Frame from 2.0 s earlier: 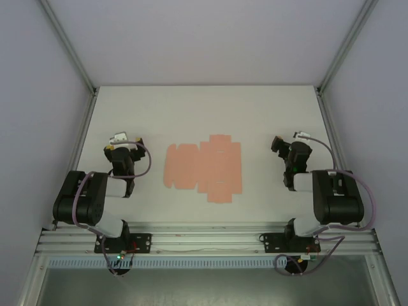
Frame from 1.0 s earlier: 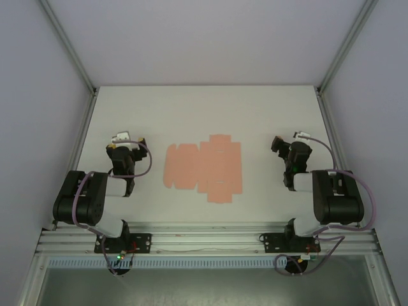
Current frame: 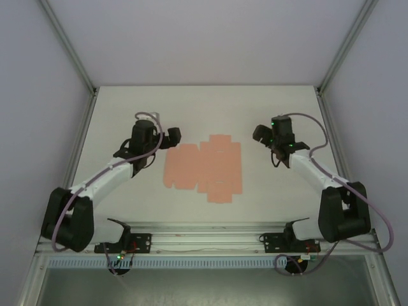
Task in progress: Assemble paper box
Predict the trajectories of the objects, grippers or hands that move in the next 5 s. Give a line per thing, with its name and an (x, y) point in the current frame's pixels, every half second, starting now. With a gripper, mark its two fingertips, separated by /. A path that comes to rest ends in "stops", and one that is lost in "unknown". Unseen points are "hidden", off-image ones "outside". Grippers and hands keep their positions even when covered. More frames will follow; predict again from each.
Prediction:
salmon paper box blank: (206, 168) (206, 168) (207, 164) (208, 160) (209, 156) (209, 145) (210, 135) (210, 124) (209, 122) (209, 120) (209, 125)
robot's left gripper: (158, 132)/(178, 131) (168, 147)/(187, 146) (166, 157)/(185, 154) (168, 163)/(185, 159) (174, 149)/(183, 147) (187, 147)/(191, 147) (195, 148)/(196, 148) (185, 128)/(185, 129) (179, 127)/(180, 127) (180, 126)/(180, 126) (174, 131)/(182, 131)
robot's right gripper: (254, 133)/(272, 137) (226, 153)/(236, 154) (225, 156)/(232, 157) (226, 156)/(233, 157) (227, 153)/(233, 154) (227, 151)/(233, 151) (225, 151)/(234, 151) (242, 137)/(261, 137) (245, 121)/(251, 120) (243, 125)/(244, 124) (238, 126)/(238, 126)

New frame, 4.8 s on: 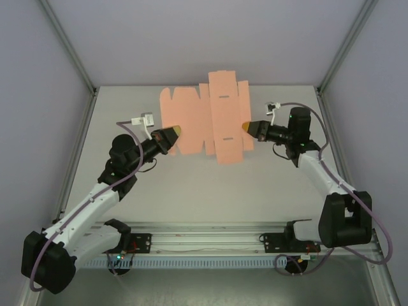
salmon paper box blank: (209, 119) (209, 135) (209, 151) (209, 164) (209, 164) (209, 163) (208, 162) (206, 160) (205, 155) stops
robot's left gripper: (179, 128)/(180, 128) (153, 149)/(172, 144) (158, 142)/(178, 137) (185, 118)/(202, 114) (194, 125)/(208, 122) (196, 130)/(209, 126) (204, 127)/(212, 121) (212, 127)/(215, 121) (180, 131)/(193, 125) (153, 147)/(169, 141) (168, 145)/(180, 141)
robot's right gripper: (242, 127)/(242, 127) (239, 138)/(239, 138) (224, 145)/(224, 145) (219, 136)/(219, 136) (218, 135)/(218, 135) (218, 134)/(218, 134) (221, 132)/(221, 132) stops

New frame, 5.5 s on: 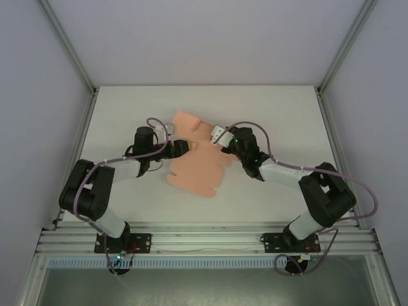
salmon paper box blank: (203, 155) (205, 152) (206, 163) (211, 161) (212, 160) (211, 161) (211, 161) (212, 161) stops
robot's left gripper: (187, 146)/(193, 146) (192, 143)/(192, 143) (192, 150)/(192, 149) (179, 151)/(187, 147) (167, 124)/(184, 130) (179, 126)/(187, 138) (183, 138)/(183, 138) (189, 134)/(189, 135) (200, 142)/(200, 142) (199, 146)/(202, 147) (184, 142)/(203, 146)
robot's right gripper: (220, 130)/(220, 130) (221, 129)/(221, 129) (213, 150)/(213, 150) (218, 141)/(218, 141) (218, 138)/(218, 138) (217, 138)/(217, 138) (216, 135)/(216, 135) (219, 133)/(219, 133) (219, 132)/(219, 132) (220, 138)/(220, 138) (220, 139)/(220, 139)

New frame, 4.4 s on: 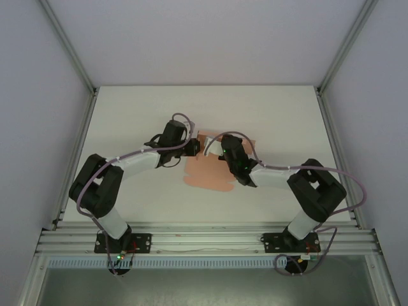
robot's left gripper: (200, 145)/(202, 146) (193, 146)/(204, 148) (149, 134)/(170, 132) (185, 146)/(196, 150) (192, 155)/(201, 160) (192, 158)/(201, 162) (194, 156)/(204, 162) (203, 149)/(210, 156) (207, 147)/(209, 148) (203, 145)/(209, 149) (205, 144)/(211, 151)
robot's right gripper: (220, 136)/(220, 136) (219, 139)/(219, 139) (219, 139)/(219, 139) (222, 138)/(222, 138) (220, 141)/(220, 141) (220, 148)/(220, 148) (221, 151)/(221, 151) (221, 146)/(221, 146) (226, 144)/(226, 144) stops

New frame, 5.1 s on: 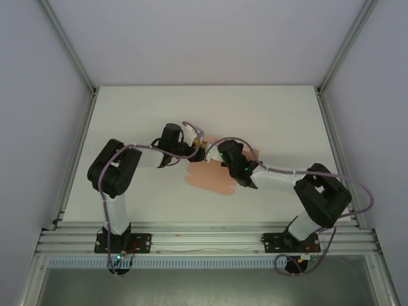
salmon paper box blank: (219, 164) (218, 163) (217, 163) (216, 162) (216, 160) (216, 157) (214, 153) (212, 165) (212, 171) stops
robot's left gripper: (205, 145)/(212, 152) (207, 144)/(211, 148) (207, 142)/(210, 143) (205, 141)/(207, 142) (206, 138)/(210, 140) (212, 135)/(212, 136) (206, 135)/(206, 135) (200, 148)/(201, 148) stops
robot's right gripper: (223, 145)/(223, 145) (224, 145)/(224, 145) (224, 143)/(224, 143) (223, 143)/(223, 143) (222, 143)/(222, 143) (221, 143)/(221, 143) (227, 142)/(241, 123) (224, 153)/(233, 132) (210, 136)/(214, 130) (206, 146)/(211, 136) (200, 141)/(206, 133)

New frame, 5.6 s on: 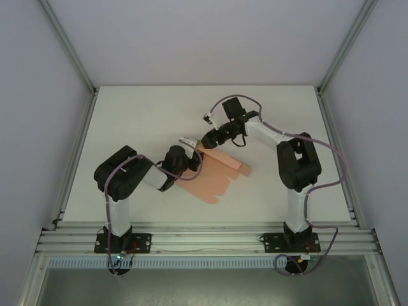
salmon paper box blank: (212, 171) (212, 170) (211, 162) (208, 154) (209, 156) (211, 147) (209, 145) (208, 145) (209, 148) (207, 157) (205, 164)
robot's left gripper: (201, 149)/(205, 152) (203, 148)/(204, 149) (198, 140)/(199, 140) (197, 143)/(198, 143) (199, 143)/(200, 143) (201, 138)/(201, 138) (201, 139)/(202, 139) (196, 131)/(197, 131) (195, 139)/(196, 139) (196, 149)/(198, 149) (190, 148)/(198, 150)
robot's right gripper: (200, 146)/(204, 139) (200, 146)/(204, 139) (230, 129)/(247, 117) (228, 136)/(238, 124) (233, 138)/(246, 123) (234, 147)/(247, 132) (228, 138)/(230, 136) (225, 132)/(225, 132) (224, 139)/(224, 139) (222, 154)/(223, 153) (222, 153)/(222, 152)

